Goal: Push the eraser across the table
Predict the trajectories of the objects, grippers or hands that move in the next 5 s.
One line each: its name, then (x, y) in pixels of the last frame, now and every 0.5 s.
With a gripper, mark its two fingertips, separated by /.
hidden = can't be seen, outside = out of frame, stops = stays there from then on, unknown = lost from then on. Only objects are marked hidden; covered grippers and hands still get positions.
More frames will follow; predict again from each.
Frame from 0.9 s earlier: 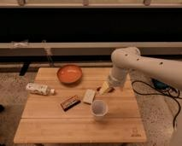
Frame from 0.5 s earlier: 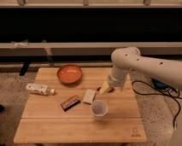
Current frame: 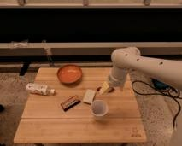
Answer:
orange and black eraser: (71, 103) (71, 103) (71, 103) (71, 103) (71, 103) (71, 103) (71, 103) (71, 103) (71, 103) (70, 103) (64, 107)
robot's right gripper: (101, 94)/(119, 90) (101, 94)/(119, 90) (101, 94)/(119, 90) (101, 95)/(118, 90) (89, 94)/(103, 88) (85, 93)/(88, 92) (82, 94)/(83, 93) (80, 95)/(81, 95) (79, 96)/(79, 95) (79, 98)/(80, 98) (74, 104)/(75, 103)

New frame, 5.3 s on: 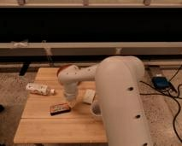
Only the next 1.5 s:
orange and black eraser: (60, 109) (53, 113) (47, 114) (45, 114)
robot's right gripper: (70, 107)/(71, 106) (64, 110)/(65, 109) (56, 113)/(57, 112) (52, 114)/(53, 113)

